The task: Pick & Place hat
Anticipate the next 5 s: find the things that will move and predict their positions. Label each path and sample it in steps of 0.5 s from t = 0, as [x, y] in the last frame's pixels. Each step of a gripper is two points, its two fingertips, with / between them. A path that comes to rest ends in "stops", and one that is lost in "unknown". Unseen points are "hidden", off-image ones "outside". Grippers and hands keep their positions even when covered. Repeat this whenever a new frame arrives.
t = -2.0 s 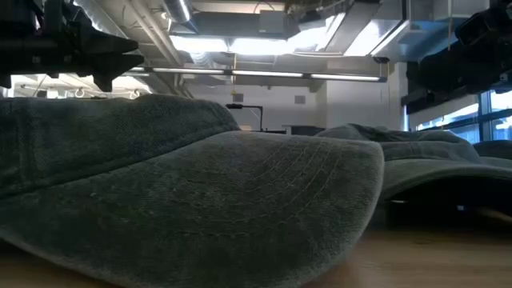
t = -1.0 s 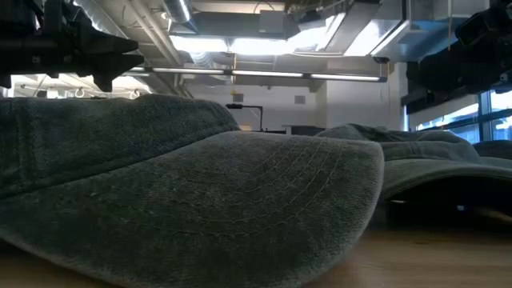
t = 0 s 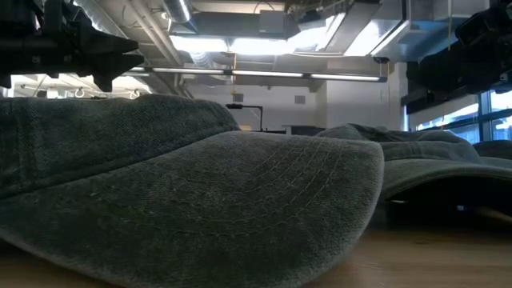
robot's right gripper: [423, 62]/[407, 74] [423, 62]/[407, 74] [424, 62]/[407, 74] [423, 62]/[407, 74] [415, 63]/[402, 76] [411, 64]/[399, 78] [412, 61]/[398, 74] [404, 63]/[395, 76] [404, 56]/[395, 70] [386, 62]/[378, 74] [378, 62]/[372, 74]

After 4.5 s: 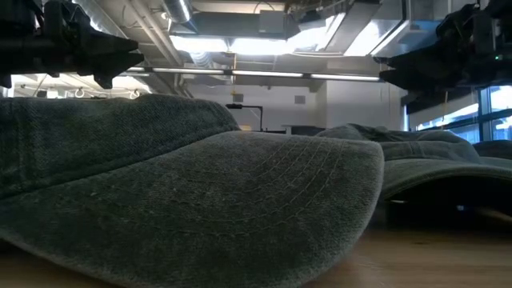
green baseball cap: [170, 189] [170, 189] [170, 189] [170, 189] [170, 189] [170, 189] [172, 190] [180, 193] [186, 196] stops
robot's left gripper: [144, 57]/[139, 47] [144, 57]/[139, 47] [162, 68]/[158, 56] [180, 130]/[176, 123] [187, 169]/[185, 169] [181, 193]/[179, 195] [192, 185]/[191, 186] [236, 143]/[236, 143] [257, 114]/[257, 114] [254, 117]/[253, 118] [257, 113]/[257, 114]
robot's right gripper: [386, 62]/[378, 74] [378, 62]/[372, 74] [372, 68]/[372, 78] [370, 76]/[371, 85] [370, 77]/[371, 85] [370, 77]/[371, 85] [371, 74]/[370, 83] [330, 44]/[328, 53] [260, 92]/[261, 96] [256, 114]/[256, 114] [260, 121]/[260, 121]

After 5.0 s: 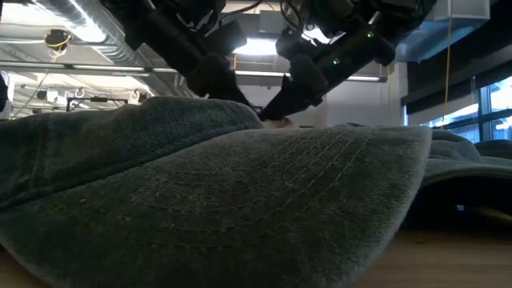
tan baseball cap: [270, 151] [276, 119] [283, 87] [282, 101] [279, 126] [277, 130] [277, 131] [276, 147] [276, 152] [276, 153] hidden
robot's left gripper: [257, 113]/[257, 114] [243, 87]/[244, 87] [218, 96]/[221, 95] [216, 101]/[219, 99] stops
robot's right gripper: [260, 121]/[260, 121] [264, 98]/[264, 98] [289, 39]/[289, 39] [282, 92]/[282, 92] [278, 127]/[278, 127] [264, 96]/[264, 96] [272, 97]/[272, 97] [275, 125]/[275, 124] [280, 128]/[280, 128] [277, 127]/[279, 122] [274, 104]/[280, 95]

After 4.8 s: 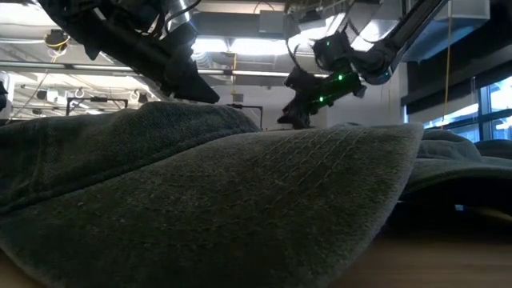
tan baseball cap: hidden hidden hidden hidden hidden hidden hidden hidden hidden [228, 128] [255, 114]
robot's left gripper: [216, 101]/[219, 100] [219, 99]/[220, 94] [190, 115]/[187, 104] [61, 132]/[54, 123] outside outside outside outside [167, 132]/[167, 132] [223, 99]/[223, 99] [251, 79]/[251, 79]
robot's right gripper: [277, 119]/[282, 109] [269, 100]/[269, 94] [271, 105]/[270, 100] [270, 104]/[269, 100] [271, 105]/[270, 101] [271, 106]/[270, 101] [271, 105]/[270, 101] [271, 105]/[270, 101] [266, 88]/[264, 94] [260, 62]/[259, 83] [257, 60]/[259, 82]

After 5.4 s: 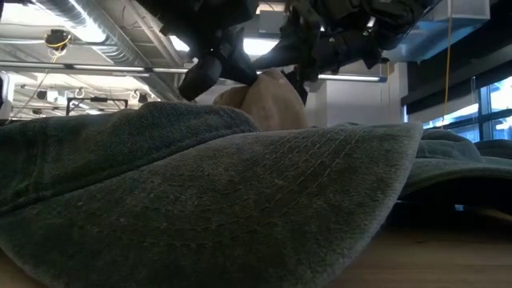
tan baseball cap: [262, 114] [264, 115] [266, 119] [283, 91] [295, 82] [290, 91] [287, 110] [278, 130] [274, 134] [270, 139] [269, 142]
robot's left gripper: [258, 83]/[258, 83] [258, 83]/[258, 83] [259, 87]/[258, 91] [237, 50]/[234, 52] [216, 66]/[216, 67] [209, 79]/[210, 80] [209, 82]/[210, 82] [207, 84]/[208, 84] [207, 84]/[208, 84] [203, 94]/[203, 95] [208, 107]/[209, 107]
robot's right gripper: [251, 69]/[253, 91] [250, 78]/[251, 88] [250, 82]/[250, 84] [266, 44]/[266, 46] [280, 29]/[279, 29] [282, 53]/[281, 51] [277, 74]/[275, 72] [264, 113]/[263, 111] [264, 115]/[262, 112] [260, 96]/[257, 84] [282, 72]/[272, 78]

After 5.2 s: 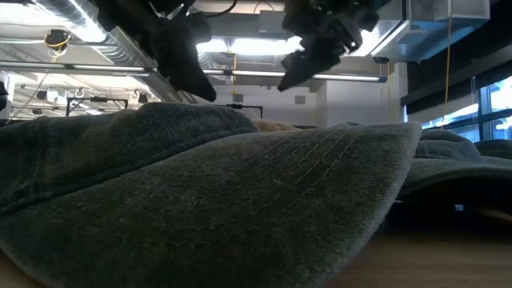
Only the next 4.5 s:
green baseball cap: [185, 198] [185, 198] [185, 198] [185, 198] [184, 198] [173, 196] [168, 181] [183, 134] [193, 106] [192, 111]
robot's left gripper: [215, 98]/[215, 96] [204, 65]/[201, 56] [194, 76]/[189, 51] [135, 155]/[130, 130] [110, 219]/[104, 218] [111, 217]/[106, 219] [161, 158]/[160, 158] [200, 67]/[199, 68] [203, 58]/[202, 58] [206, 72]/[205, 73]
robot's right gripper: [292, 83]/[280, 90] [282, 97]/[277, 98] [284, 92]/[278, 93] [275, 74]/[270, 78] [275, 70]/[270, 75] [276, 71]/[270, 76] [283, 51]/[277, 57] [324, 31]/[320, 34] [328, 39]/[326, 39] [327, 48]/[327, 47]

